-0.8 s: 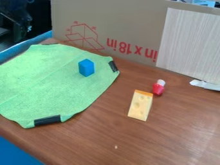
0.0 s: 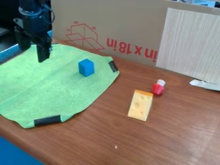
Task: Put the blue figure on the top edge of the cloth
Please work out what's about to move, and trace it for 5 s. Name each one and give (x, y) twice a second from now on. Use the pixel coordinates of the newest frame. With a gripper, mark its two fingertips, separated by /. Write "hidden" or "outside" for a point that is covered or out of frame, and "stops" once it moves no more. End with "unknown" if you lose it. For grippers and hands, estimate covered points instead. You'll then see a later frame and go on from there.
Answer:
blue cube: (86, 68) (86, 68) (86, 68) (86, 67) (87, 66) (87, 65) (91, 68) (99, 93) (108, 122) (117, 137) (116, 137)
black robot gripper: (24, 50)/(43, 61) (38, 53)/(55, 62) (62, 56)/(77, 67) (71, 58)/(86, 68) (75, 60)/(89, 68) (79, 61)/(91, 68) (85, 65)/(96, 72) (93, 91)/(104, 100) (103, 121)/(113, 131) (112, 137)/(123, 149) (90, 97)/(106, 116)

